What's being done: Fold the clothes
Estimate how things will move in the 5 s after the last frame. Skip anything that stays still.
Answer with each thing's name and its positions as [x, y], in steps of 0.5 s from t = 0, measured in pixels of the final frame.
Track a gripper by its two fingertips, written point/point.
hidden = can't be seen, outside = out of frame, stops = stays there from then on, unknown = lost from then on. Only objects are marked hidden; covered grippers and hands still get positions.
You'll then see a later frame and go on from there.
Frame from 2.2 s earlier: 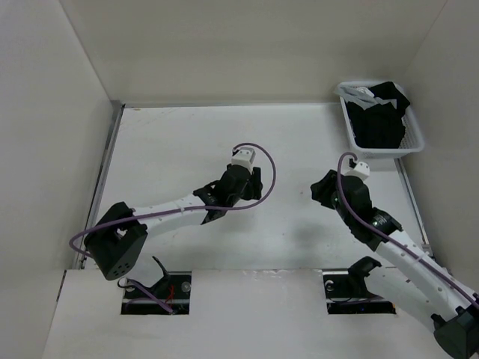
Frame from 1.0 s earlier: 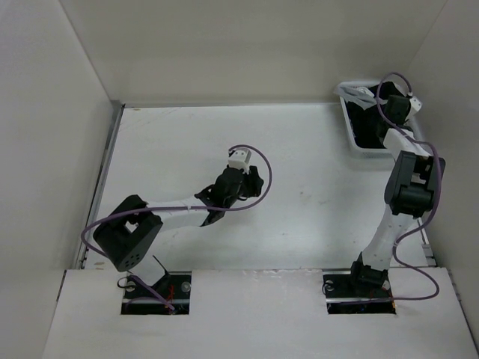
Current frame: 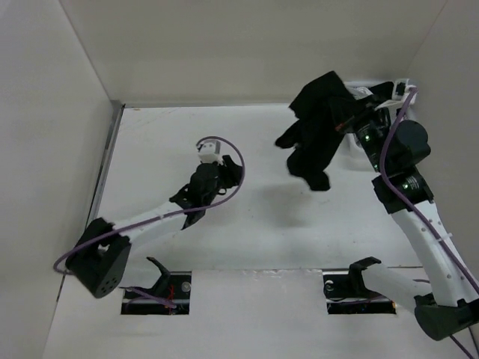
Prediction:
black tank top: [316, 131] [259, 194] [247, 215] [248, 211] [249, 207] [249, 205] [249, 205] [249, 205] [260, 181] [271, 148] [258, 160]
robot's left gripper: [231, 168]/[242, 167] [204, 182]/[213, 179] [233, 201]/[242, 200] [244, 191]/[252, 190] [245, 186]/[251, 183] [249, 185]/[253, 183] [251, 181]/[255, 179] [250, 185]/[252, 184] [250, 163]/[251, 163] [221, 138]/[222, 138] [202, 166]/[202, 165]
robot's right gripper: [330, 95]/[330, 95] [267, 195]/[267, 195] [271, 180]/[271, 180] [276, 174]/[276, 174] [274, 176]/[274, 176] [274, 176]/[274, 176] [273, 176]/[273, 176] [274, 177]/[274, 177] [274, 167]/[274, 167] [270, 104]/[277, 105] [289, 163]/[294, 165]

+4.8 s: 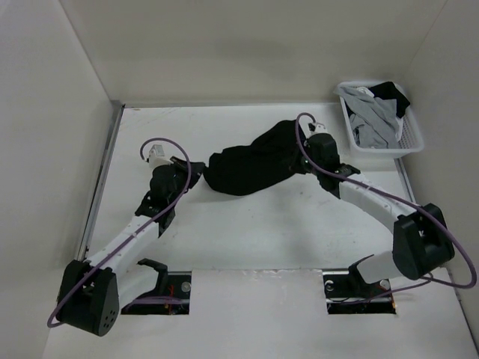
black tank top: [258, 161] [258, 159] [257, 158] [252, 160] [253, 169] [260, 189] [265, 181] stops
robot's left gripper: [203, 163]/[203, 162] [204, 165]/[205, 164] [178, 165]/[179, 164] [179, 172]/[179, 172] [183, 162]/[184, 161] [173, 156]/[173, 155] [176, 169]/[177, 168] [183, 175]/[184, 174] [186, 175]/[187, 174] stops
robot's right gripper: [283, 160]/[285, 160] [297, 159]/[304, 162] [297, 159]/[306, 163] [293, 164]/[298, 166] [300, 158]/[300, 158] [300, 159]/[300, 159] [288, 149]/[291, 151] [292, 190]/[295, 191] [284, 200]/[288, 201] [288, 206]/[294, 207] [288, 207]/[291, 208]

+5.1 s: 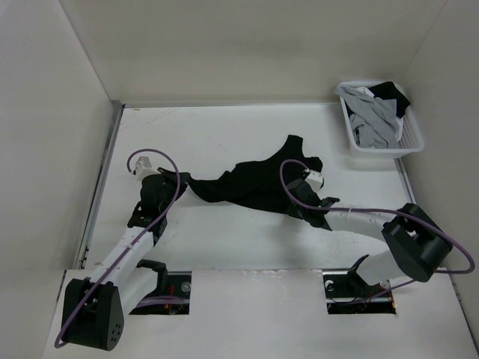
black tank top: [262, 182] [265, 171] [268, 161] [265, 144] [234, 152] [242, 149] [234, 166] [226, 182] [221, 188] [222, 173] [222, 161]
robot's left gripper: [187, 174]/[188, 173] [187, 173]/[188, 173] [181, 155]/[181, 154] [103, 99]/[104, 98] [120, 73]/[121, 72] [144, 59]/[145, 58] [135, 72]/[135, 70] [148, 179]/[149, 178] [150, 191]/[151, 190] [149, 135]/[150, 134] [160, 155]/[163, 149]
robot's right gripper: [287, 207]/[290, 208] [287, 210]/[287, 210] [298, 169]/[298, 169] [405, 93]/[405, 93] [331, 57]/[331, 57] [315, 41]/[315, 41] [329, 68]/[329, 68] [300, 201]/[300, 201] [287, 199]/[287, 199] [276, 111]/[276, 111] [276, 142]/[278, 143]

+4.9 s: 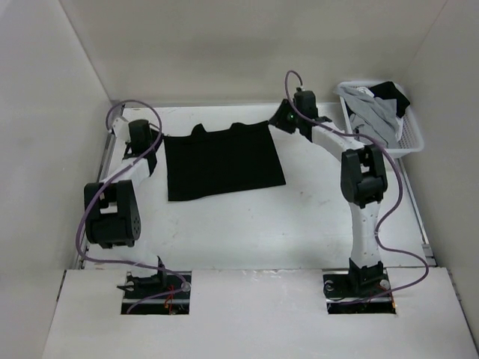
black tank top: [222, 161] [222, 161] [222, 161] [222, 161] [222, 161] [222, 161] [225, 161] [232, 179] [239, 197] [235, 174] [233, 171]
robot's left gripper: [155, 139]/[159, 133] [164, 198]/[167, 193] [169, 211]/[172, 205] [170, 201]/[171, 199] [168, 198]/[168, 197] [169, 199]/[169, 198] [167, 188]/[168, 187] [141, 145]/[142, 144] [167, 153]/[167, 151] [176, 126]/[176, 124] [171, 160]/[171, 158]
robot's right gripper: [269, 123]/[276, 126] [278, 161]/[278, 161] [281, 171]/[281, 171] [279, 174]/[281, 174] [282, 182]/[287, 185] [283, 182]/[285, 183] [288, 178]/[288, 178] [332, 144]/[332, 144] [306, 143]/[306, 143] [295, 125]/[295, 125] [300, 155]/[300, 155]

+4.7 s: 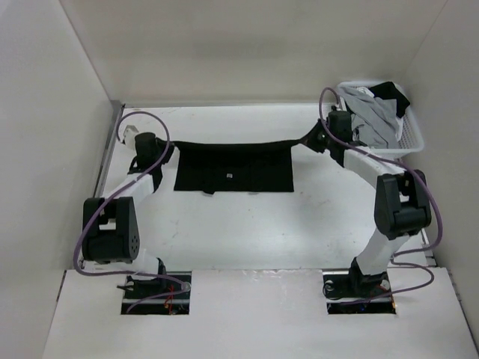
black tank top: [234, 167] [233, 174] [234, 176] [235, 177] [243, 177] [251, 176] [241, 178] stops
robot's left gripper: [172, 143]/[173, 142] [167, 166]/[167, 165] [166, 196]/[167, 192] [193, 173]/[196, 170] [226, 184]/[228, 182] [221, 182]/[224, 180] [194, 177]/[197, 174] [219, 181]/[223, 178] [218, 190]/[221, 187] [204, 180]/[209, 176] [172, 194]/[181, 184]
robot's right gripper: [300, 140]/[300, 140] [298, 169]/[298, 169] [294, 192]/[298, 194] [287, 182]/[291, 185] [305, 177]/[305, 177] [278, 147]/[278, 147] [217, 174]/[220, 174] [241, 167]/[241, 167] [258, 193]/[258, 193] [261, 181]/[265, 182] [288, 179]/[298, 182]

